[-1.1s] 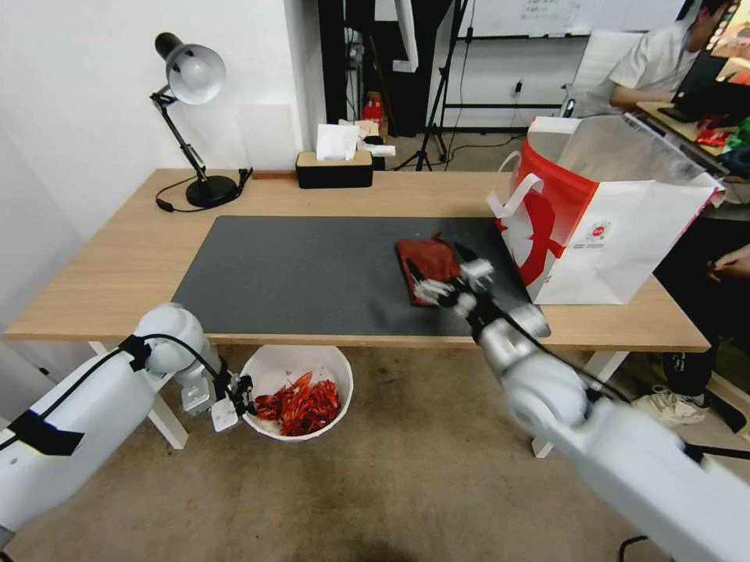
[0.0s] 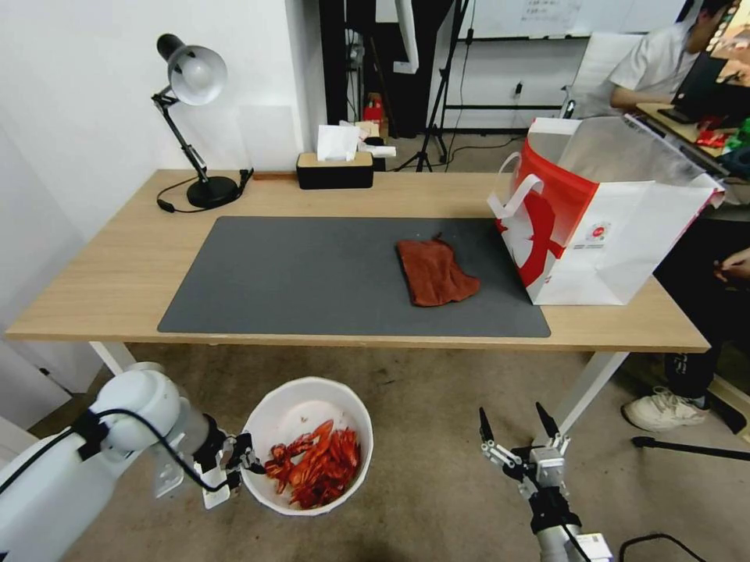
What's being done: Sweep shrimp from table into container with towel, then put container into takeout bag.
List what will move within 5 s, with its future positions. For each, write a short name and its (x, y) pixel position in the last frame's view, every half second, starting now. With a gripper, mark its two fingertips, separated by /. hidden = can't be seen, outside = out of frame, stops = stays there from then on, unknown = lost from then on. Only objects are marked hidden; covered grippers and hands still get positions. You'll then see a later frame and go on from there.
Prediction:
white bowl of shrimp: (307, 446) (335, 402) (309, 276) (361, 202) (446, 135) (515, 83) (578, 86) (600, 103) (602, 145) (594, 183) (584, 197)
robot's left gripper: (261, 470)/(260, 470) (285, 434)/(285, 434) (281, 337)/(281, 337) (329, 255)/(329, 255) (415, 187)/(415, 187) (486, 137)/(486, 137) (526, 158)/(526, 158) (556, 158)/(556, 158) (562, 169)/(555, 178) (588, 145)/(560, 183) (580, 100)/(569, 163)
robot's right gripper: (537, 407)/(482, 412) (531, 413)/(477, 418) (519, 416)/(465, 421) (515, 415)/(461, 421) (512, 414)/(459, 420) (512, 416)/(460, 422) (513, 417)/(461, 424) (514, 424)/(463, 429) stops

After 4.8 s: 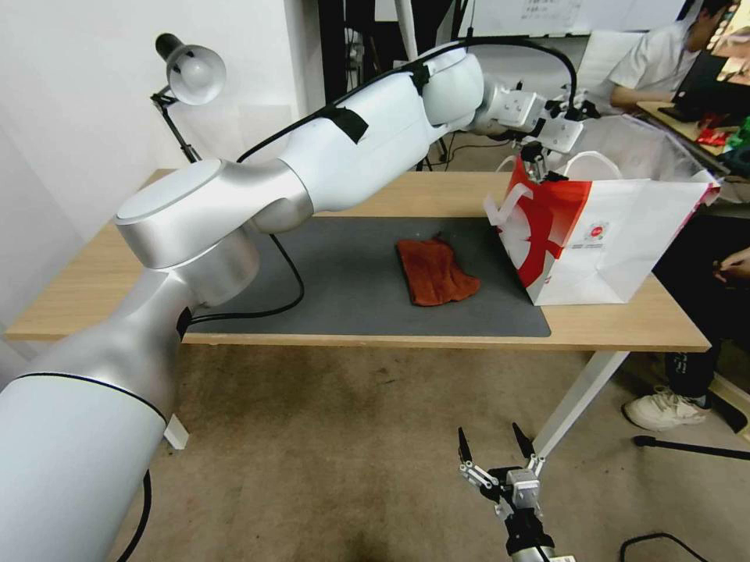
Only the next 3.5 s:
robot's left gripper: (589, 115)/(563, 176) (524, 84)/(570, 115) (540, 115)/(600, 116) (394, 189)/(438, 197) (301, 294)/(345, 310) (219, 371)/(269, 382) (227, 387)/(277, 397) (228, 387)/(278, 397)
robot's right gripper: (513, 427)/(461, 431) (511, 428)/(459, 433) (508, 427)/(456, 432) (504, 409)/(451, 416) (514, 403)/(460, 410) (525, 385)/(473, 394) (530, 374)/(476, 383) (530, 374)/(476, 384)

